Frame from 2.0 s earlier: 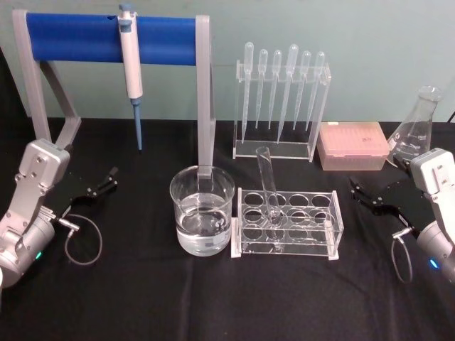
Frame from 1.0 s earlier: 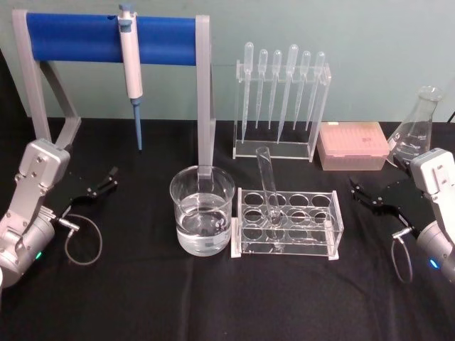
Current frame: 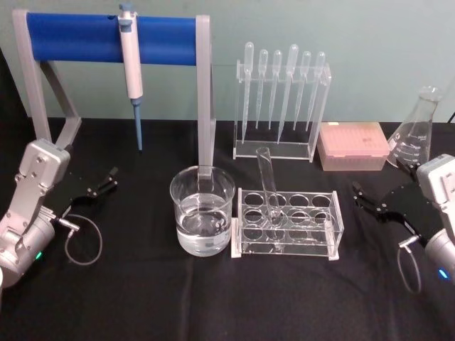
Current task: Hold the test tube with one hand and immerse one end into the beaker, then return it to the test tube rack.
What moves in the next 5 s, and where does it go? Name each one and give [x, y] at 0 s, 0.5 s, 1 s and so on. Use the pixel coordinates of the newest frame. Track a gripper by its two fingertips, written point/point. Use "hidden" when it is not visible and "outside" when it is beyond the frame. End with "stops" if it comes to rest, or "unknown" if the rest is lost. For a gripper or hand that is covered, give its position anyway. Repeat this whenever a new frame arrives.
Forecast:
glass test tube: [271, 200] [271, 200] [271, 200] [271, 200] [271, 200] [272, 198] [279, 164] [283, 154] stops
robot's right gripper: [357, 189]/[398, 165] [325, 200]/[361, 169] [267, 197]/[295, 163] [246, 191]/[272, 159] [246, 185]/[262, 167] [254, 176]/[261, 168] [264, 140]/[272, 132] [268, 131]/[277, 124] stops

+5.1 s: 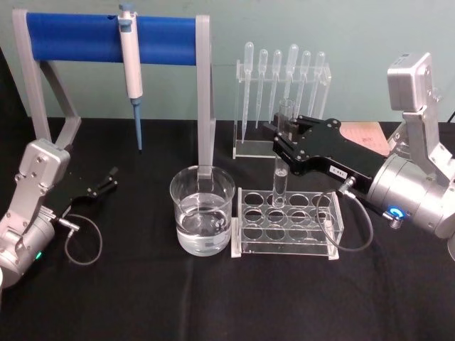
glass test tube: [282, 154] [282, 154] [282, 154] [282, 154] [282, 154] [276, 141] [269, 129] [232, 154] [203, 177] [207, 190] [208, 193]
robot's right gripper: [267, 132]/[275, 125] [267, 132]/[275, 125] [267, 132]/[275, 125] [267, 132]/[275, 125] [267, 132]/[275, 125] [267, 132]/[275, 125] [249, 102]/[258, 94] [191, 112]/[199, 104] [185, 158]/[192, 151] [192, 173]/[200, 165] [192, 172]/[200, 165]

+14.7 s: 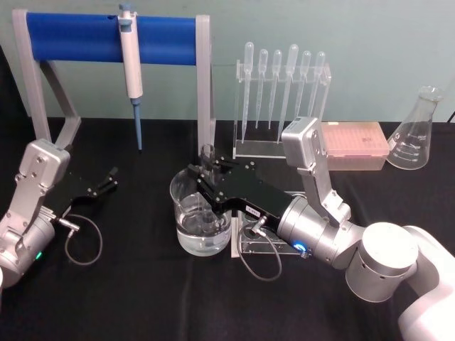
glass test tube: [208, 193] [208, 193] [208, 193] [208, 193] [208, 193] [208, 193] [208, 193] [208, 183] [207, 174] [210, 153] [246, 125]
robot's right gripper: [192, 172]/[200, 165] [192, 172]/[200, 165] [192, 172]/[200, 165] [192, 172]/[200, 165] [192, 172]/[200, 165] [192, 172]/[200, 165] [192, 172]/[200, 165] [192, 172]/[200, 165] [192, 172]/[200, 165] [191, 127]/[200, 118] [235, 89]/[245, 81]

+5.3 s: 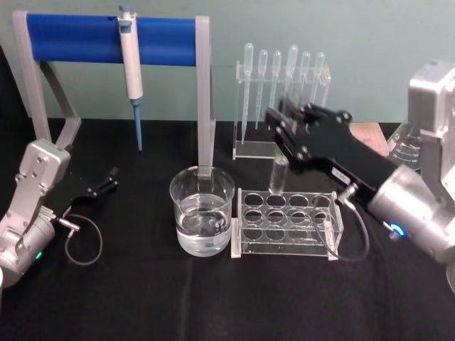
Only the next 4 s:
glass test tube: [284, 143] [289, 168] [279, 180] [272, 195] [270, 200] [268, 204] stops
robot's right gripper: [271, 119]/[281, 111] [274, 146]/[284, 139] [264, 160]/[273, 153] [255, 175]/[264, 167] [247, 187]/[257, 177] [255, 201]/[283, 175] [305, 209]/[348, 183] [366, 191]/[414, 178] [367, 191]/[415, 179]

